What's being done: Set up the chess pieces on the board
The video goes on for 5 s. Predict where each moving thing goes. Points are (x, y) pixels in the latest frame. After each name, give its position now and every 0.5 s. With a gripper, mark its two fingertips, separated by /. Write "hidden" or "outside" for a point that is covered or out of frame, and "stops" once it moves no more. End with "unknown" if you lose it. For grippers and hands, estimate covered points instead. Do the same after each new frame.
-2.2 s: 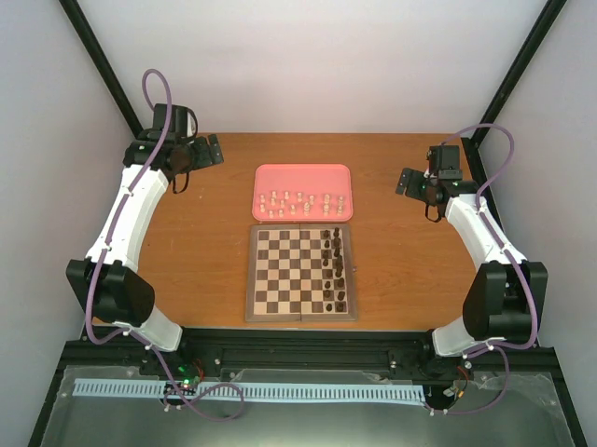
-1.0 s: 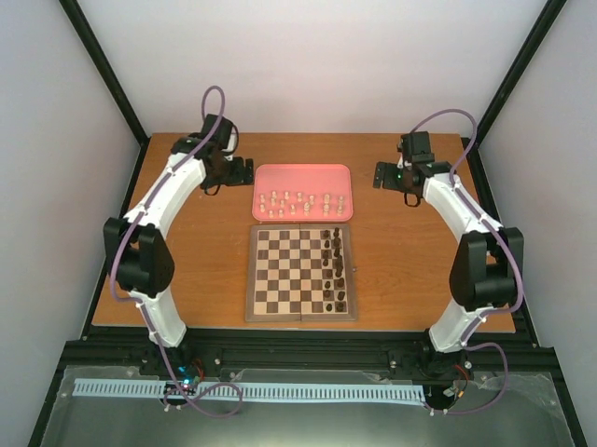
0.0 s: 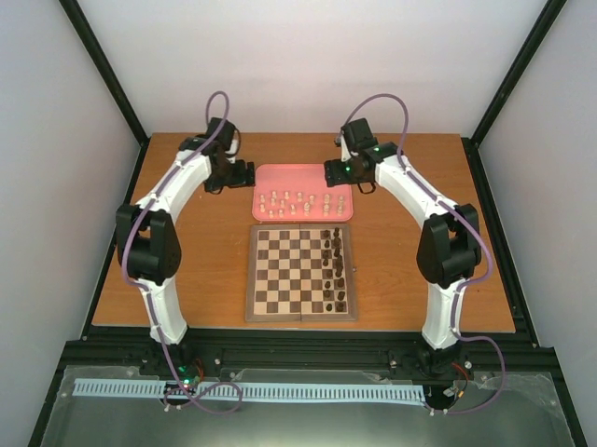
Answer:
robot's left gripper: (221, 189)/(251, 183) (210, 197)/(239, 189) (227, 185)/(250, 179) (251, 195)/(266, 193) (255, 196)/(267, 194) (252, 187)/(265, 184) (244, 188)/(268, 184) (240, 184)/(270, 179) (238, 184)/(268, 179) (235, 184)/(266, 180) (232, 184)/(263, 180)
robot's right gripper: (326, 179)/(352, 175) (311, 195)/(330, 192) (314, 181)/(334, 178) (323, 183)/(343, 182) (324, 184)/(344, 182) (340, 193)/(358, 193) (339, 191)/(355, 191) (335, 195)/(351, 194) (334, 200)/(347, 200) (336, 200)/(342, 200) (338, 199)/(342, 199)

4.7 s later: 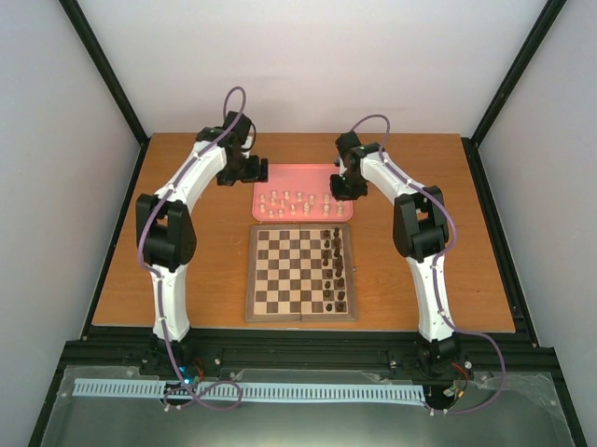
white chess bishop: (341, 200) hidden hidden hidden hidden hidden (262, 251) (262, 252) hidden (262, 252) (262, 252)
robot's left gripper: (234, 184)/(264, 180) (231, 183)/(262, 178) (197, 193)/(228, 184) (179, 197)/(211, 186) (178, 196)/(210, 184) (180, 197)/(211, 185) (181, 199)/(212, 186) stops
robot's right gripper: (337, 200)/(341, 200) (341, 186)/(344, 185) (307, 176)/(310, 176) (267, 219)/(271, 218) (263, 244)/(266, 242) (259, 242)/(262, 240) (260, 249)/(263, 247) (260, 252)/(263, 249) (256, 260)/(270, 249) (252, 228)/(271, 214) (323, 179)/(341, 175)

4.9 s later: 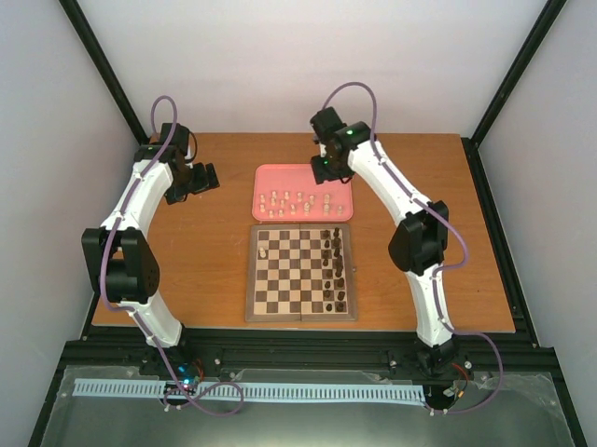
tall white chess piece: (326, 209) (326, 209) (326, 209) (326, 209) (326, 208) (320, 210) (296, 234) (271, 258) hidden hidden hidden
robot's right gripper: (317, 179)/(335, 175) (323, 192)/(336, 189) (322, 209)/(334, 206) (322, 210)/(333, 207) (322, 211)/(330, 209) (324, 206)/(328, 205) (289, 204)/(294, 202) (268, 256)/(272, 254) (260, 255)/(264, 252) (259, 261)/(263, 258) (258, 261)/(261, 258)

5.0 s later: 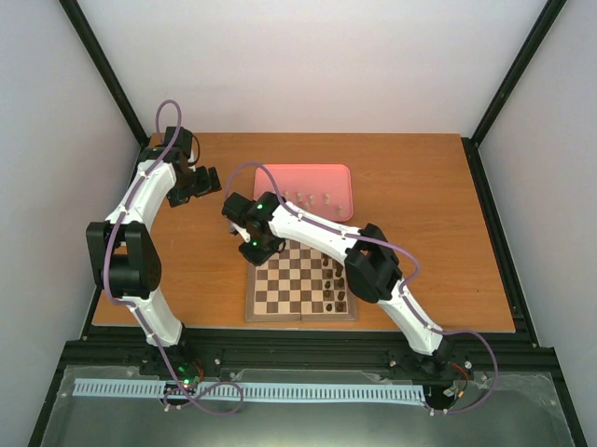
white chess knight: (326, 198) (326, 198) (326, 198) (326, 198) (326, 198) hidden (326, 198) (327, 198) (329, 196) (331, 183) (286, 202)
robot's right gripper: (258, 261)/(261, 258) (260, 262)/(264, 259) (259, 261)/(262, 257) (257, 263)/(263, 257) (256, 266)/(268, 254) (283, 209)/(303, 199) (330, 186)/(348, 183) (324, 195)/(339, 192) (325, 198)/(330, 197) (329, 191)/(332, 191) (274, 177)/(277, 176)

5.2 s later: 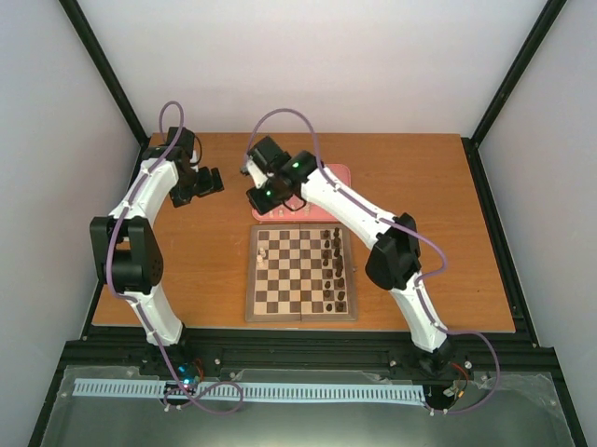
white chess knight: (264, 213) (261, 232) hidden hidden hidden hidden (262, 243) stops
robot's right gripper: (256, 205)/(259, 204) (255, 226)/(257, 225) (256, 240)/(259, 238) (257, 240)/(259, 238) (255, 241)/(261, 237) (248, 242)/(264, 230) (264, 191)/(280, 184) (304, 184)/(317, 181) (308, 195)/(320, 192) (308, 198)/(319, 196) (309, 199)/(318, 197)

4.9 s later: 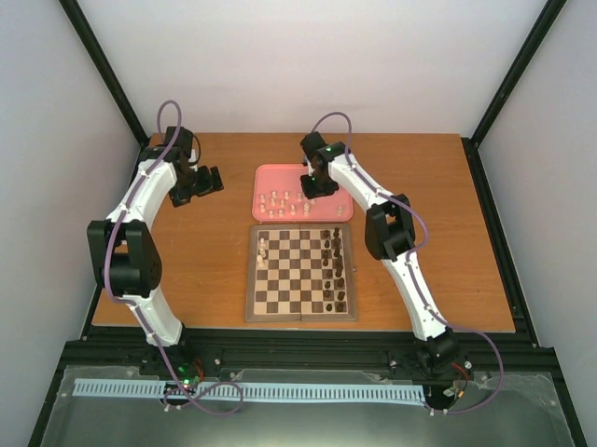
robot's right gripper: (308, 198)/(319, 196) (311, 200)/(317, 199) (314, 186)/(319, 185) (309, 182)/(319, 180) (312, 195)/(320, 194) (313, 200)/(322, 198) (315, 202)/(321, 201) (317, 198)/(321, 198) (310, 171)/(314, 170) (260, 208)/(264, 206) (261, 225)/(264, 223)

